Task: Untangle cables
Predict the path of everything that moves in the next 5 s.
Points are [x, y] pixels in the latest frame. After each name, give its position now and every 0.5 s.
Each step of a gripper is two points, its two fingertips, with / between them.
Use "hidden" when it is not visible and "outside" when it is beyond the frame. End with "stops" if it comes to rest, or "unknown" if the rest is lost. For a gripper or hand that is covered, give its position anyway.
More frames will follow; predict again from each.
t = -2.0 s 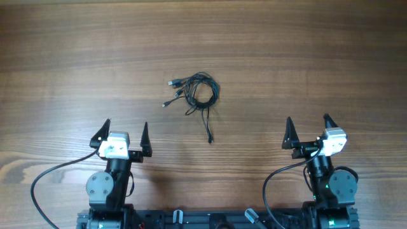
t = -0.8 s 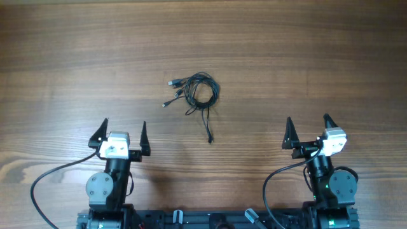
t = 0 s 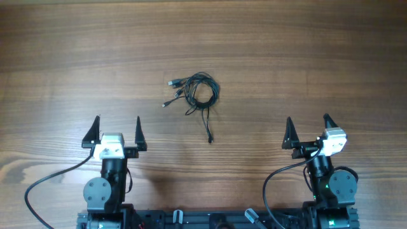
robot's left gripper: [98, 117]/[136, 117] [77, 116]/[120, 114] [97, 92]/[137, 97] [128, 88]/[159, 86] [158, 96]/[158, 96] [173, 95]/[182, 92] [179, 98]/[194, 93] [177, 97]/[196, 91] [178, 91]/[197, 84] [175, 87]/[196, 79] [176, 84]/[196, 77]

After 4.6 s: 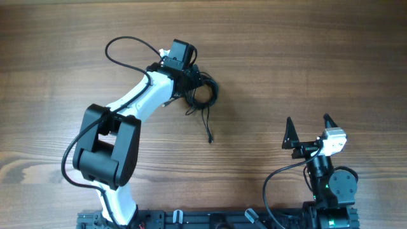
robot's left gripper: [175, 86]/[196, 79] [177, 84]/[195, 77] [180, 85]/[192, 82] [184, 87]/[184, 87] [160, 83]/[187, 77] [178, 82]/[205, 78] [191, 83]/[212, 81] [200, 93]/[200, 93] [166, 100]/[167, 100] [174, 84]/[199, 79] [219, 91]/[226, 91]

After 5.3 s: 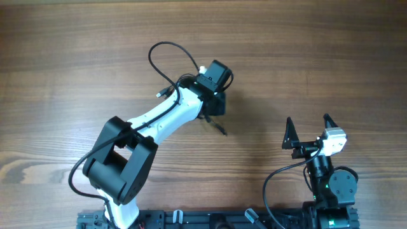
black coiled cable bundle: [189, 97] [183, 101] [180, 103] [181, 103] [182, 104] [182, 103] [183, 103] [184, 102] [186, 101] stops
robot's left gripper: [208, 107]/[213, 107] [153, 113]/[159, 113] [136, 97]/[144, 95] [172, 75]/[185, 72] [193, 88]/[207, 86] [192, 91]/[207, 89] [192, 91]/[207, 88] [192, 90]/[208, 87] [194, 89]/[207, 87] [195, 90]/[206, 88] [197, 90]/[205, 89]

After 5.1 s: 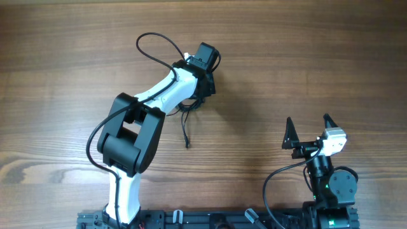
black coiled cable bundle: [188, 100] [188, 99] [181, 95] [171, 93] [169, 97] [170, 98] [170, 97] [170, 97] [171, 90] [182, 92] [196, 96]
robot's left gripper: [198, 90]/[204, 89] [201, 90]/[201, 90] [199, 82]/[199, 82] [185, 78]/[186, 78] [188, 86]/[188, 86] [188, 90]/[189, 89] [188, 89]/[189, 89] [188, 89]/[189, 89] [189, 81]/[189, 81] [189, 81]/[189, 81] [180, 82]/[191, 82]
robot's right gripper: [289, 118]/[324, 115] [289, 118]/[324, 115] [289, 118]/[324, 115] [289, 118]/[324, 115] [289, 118]/[324, 115] [289, 118]/[324, 115] [289, 118]/[324, 115] [289, 118]/[324, 115] [289, 118]/[324, 115] [289, 118]/[324, 115] [282, 121]/[313, 115]

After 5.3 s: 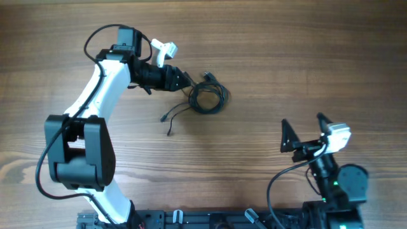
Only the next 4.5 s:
black coiled cable bundle: [203, 99] [203, 99] [203, 99] [203, 99] [202, 99] [197, 98] [194, 99] [193, 101] [191, 100] [189, 98]
robot's left gripper: [183, 84]/[190, 84] [207, 93]/[213, 96] [202, 99]/[209, 102] [203, 105]/[206, 108] [202, 106]/[207, 110] [192, 99]/[210, 117] [196, 106]/[200, 110] [199, 111]/[199, 111] [204, 113]/[204, 113] [190, 99]/[190, 99]
robot's right gripper: [286, 118]/[319, 112] [274, 101]/[304, 98] [266, 94]/[289, 102] [265, 97]/[285, 107] [265, 97]/[285, 107] [265, 97]/[285, 107] [265, 97]/[285, 107] [265, 99]/[285, 110] [267, 103]/[268, 103] [251, 99]/[256, 100]

